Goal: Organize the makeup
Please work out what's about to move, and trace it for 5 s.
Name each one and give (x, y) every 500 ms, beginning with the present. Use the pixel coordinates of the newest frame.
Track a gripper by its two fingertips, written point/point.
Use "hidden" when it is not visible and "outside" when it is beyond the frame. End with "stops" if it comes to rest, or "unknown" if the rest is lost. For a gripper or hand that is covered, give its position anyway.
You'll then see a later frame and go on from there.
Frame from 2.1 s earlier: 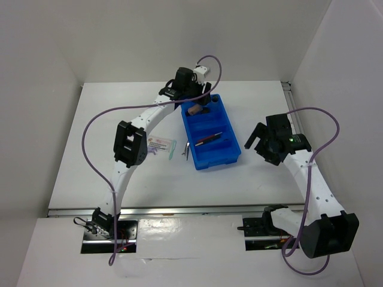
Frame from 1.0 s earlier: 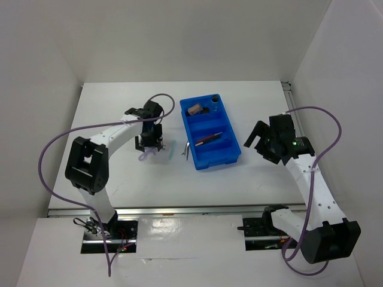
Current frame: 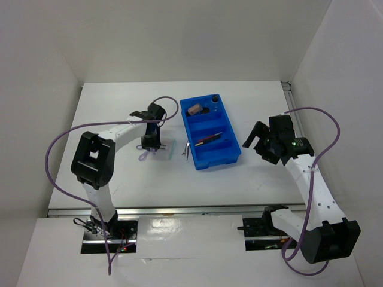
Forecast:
purple eyelash curler: (146, 152) (145, 154) (152, 140) (174, 126) (202, 123) (206, 119) (203, 124) stops
robot's left gripper: (149, 150)/(155, 150) (152, 150)/(154, 150) (154, 137)/(155, 137) (191, 115)/(192, 115) (210, 117)/(210, 117) (215, 115)/(215, 116) (209, 114)/(218, 116) (200, 121)/(203, 121) (169, 152)/(177, 152) (171, 150)/(176, 150) (169, 147)/(173, 147)
robot's right gripper: (244, 145)/(262, 156) (244, 145)/(262, 156) (244, 145)/(262, 156) (247, 144)/(265, 155) (252, 151)/(270, 163) (254, 147)/(272, 160) stops

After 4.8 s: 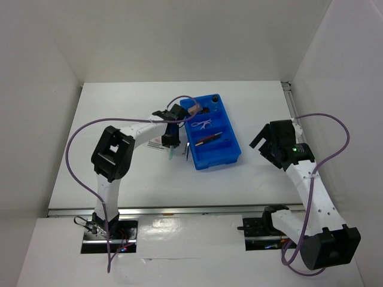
mint green eyebrow razor: (172, 149) (174, 149) (177, 150) (176, 150) (175, 150) (175, 150) (174, 150) (174, 125) (196, 109) (205, 115) (199, 122)
robot's left gripper: (169, 147)/(174, 147) (171, 147)/(175, 147) (173, 147)/(178, 147) (172, 146)/(179, 146) (169, 142)/(177, 142) (171, 145)/(179, 145) (173, 146)/(176, 146) (173, 121)/(176, 121) (200, 97)/(202, 98) (209, 110)/(212, 111) (206, 112)/(214, 118)

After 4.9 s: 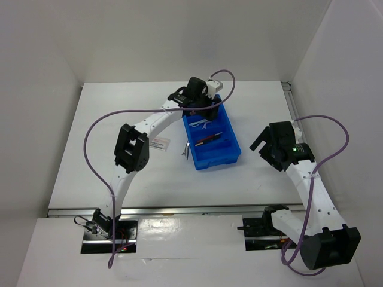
robot's left gripper: (207, 111)/(217, 118) (184, 124)/(189, 126) (176, 153)/(186, 154) (176, 154)/(184, 154) (175, 148)/(183, 149) (179, 146)/(180, 146) (173, 142)/(173, 142) (203, 108)/(203, 108) (200, 115)/(212, 121) (180, 118)/(186, 118) (178, 153)/(188, 153)

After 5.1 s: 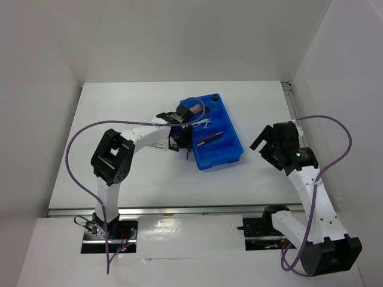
slim metal tweezers: (188, 151) (188, 151) (182, 154) (184, 135) (208, 108) hidden hidden hidden hidden hidden hidden
robot's left gripper: (179, 151)/(190, 151) (184, 144)/(193, 144) (184, 146)/(185, 146) (184, 125)/(185, 125) (213, 100)/(214, 100) (211, 107)/(222, 112) (171, 108)/(180, 109) (117, 134)/(133, 128) (100, 139)/(115, 130) (93, 145)/(108, 136) (94, 146)/(109, 136)
robot's right gripper: (252, 146)/(270, 160) (252, 146)/(270, 160) (252, 146)/(270, 160) (252, 147)/(269, 160) (253, 147)/(270, 160) (252, 148)/(270, 161) (248, 144)/(268, 155) (175, 119)/(193, 112) (145, 142)/(157, 129) (148, 151)/(158, 136) (150, 148)/(157, 139)

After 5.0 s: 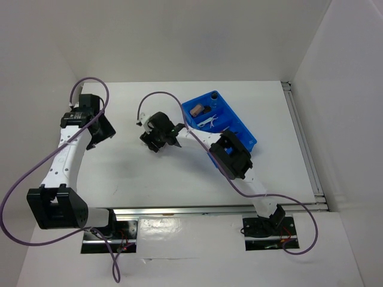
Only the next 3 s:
false eyelash package: (156, 142) (159, 136) (200, 140) (222, 138) (227, 140) (229, 147) (229, 149)
robot's right gripper: (150, 148)/(157, 139) (149, 145)/(158, 135) (195, 117)/(210, 121) (224, 129)/(232, 142) (227, 129)/(234, 143) (233, 133)/(239, 148) (231, 128)/(241, 145)

